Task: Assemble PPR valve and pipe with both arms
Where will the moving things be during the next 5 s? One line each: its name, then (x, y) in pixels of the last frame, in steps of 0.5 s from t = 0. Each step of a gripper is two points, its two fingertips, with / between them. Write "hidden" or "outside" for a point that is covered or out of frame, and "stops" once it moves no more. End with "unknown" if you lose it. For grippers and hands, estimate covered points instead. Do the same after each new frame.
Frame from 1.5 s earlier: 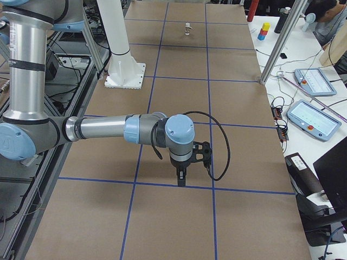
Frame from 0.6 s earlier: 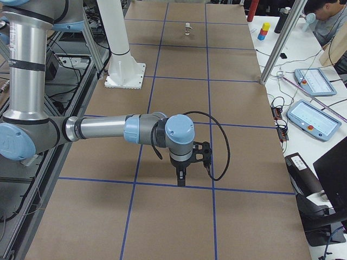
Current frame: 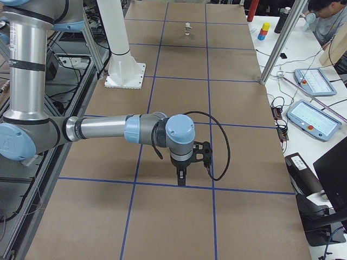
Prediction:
white PPR valve: (188, 29) (188, 29) (188, 29) (188, 29) (188, 29) (188, 29) (187, 33) (187, 40) (186, 47) (185, 55) (184, 64)
robot's left gripper: outside (195, 8)/(192, 12) (189, 20)/(187, 25) (187, 24)/(185, 29) (186, 27)/(184, 32) (186, 29)/(183, 34) (185, 31)/(184, 33) (187, 31)/(186, 34) (186, 44)/(185, 46) (180, 62)/(181, 65) (180, 71)/(180, 75)

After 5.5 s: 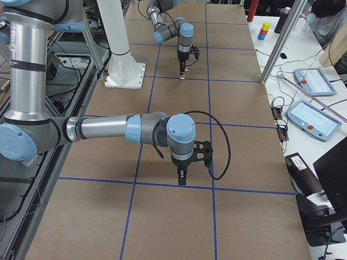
small metal pipe fitting: hidden hidden hidden hidden hidden (175, 148) (175, 148) (175, 148) (175, 148) (177, 146) (179, 142)
robot's left gripper: (179, 73)/(180, 76) (179, 73)/(180, 77) (179, 72)/(180, 78) (181, 64)/(182, 70) (180, 46)/(179, 52) (183, 26)/(179, 32) (190, 9)/(185, 14) (192, 6)/(187, 11) stops
robot's right gripper: (182, 160)/(183, 181) (182, 160)/(183, 181) (183, 160)/(183, 181) (183, 159)/(184, 180) (185, 151)/(185, 170) (186, 139)/(185, 157) (180, 135)/(178, 151) (176, 136)/(173, 150) (176, 140)/(175, 154) (176, 143)/(175, 154) (175, 146)/(175, 150)

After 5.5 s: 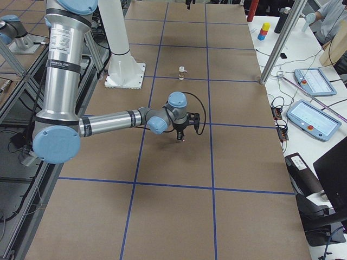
small metal pipe fitting: (182, 138) (187, 113) (192, 90) (188, 77) (184, 65) (183, 63) (182, 63) stops
robot's left gripper: (192, 7)/(187, 12) (193, 3)/(189, 8) outside stops
robot's right gripper: (182, 134)/(182, 138) (191, 115)/(191, 119) (193, 89)/(192, 92) (188, 72)/(187, 75) (185, 63)/(183, 65) (186, 61)/(184, 63) (184, 62)/(182, 64) (181, 63)/(180, 65) stops

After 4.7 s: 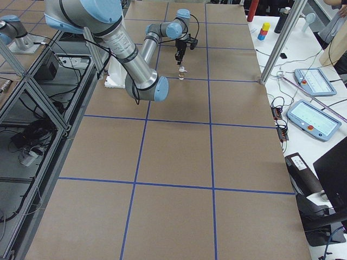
robot's right gripper: (180, 63)/(179, 65) (181, 63)/(179, 65) (181, 63)/(180, 65) (182, 63)/(180, 65) (181, 64)/(180, 66) (181, 65)/(180, 67) (184, 64)/(181, 70) (186, 61)/(182, 69) (198, 60)/(195, 69) (210, 74)/(209, 84) (212, 104)/(216, 116)

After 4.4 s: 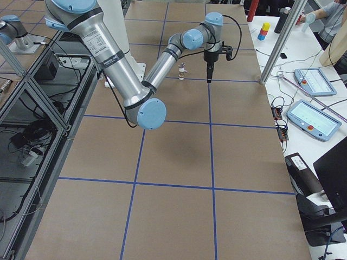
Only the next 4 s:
robot's right gripper: (209, 70)/(208, 80) (212, 99)/(215, 111) (206, 132)/(211, 147) (195, 172)/(199, 190) (193, 177)/(196, 197) (190, 172)/(193, 192) (187, 171)/(189, 190) stops

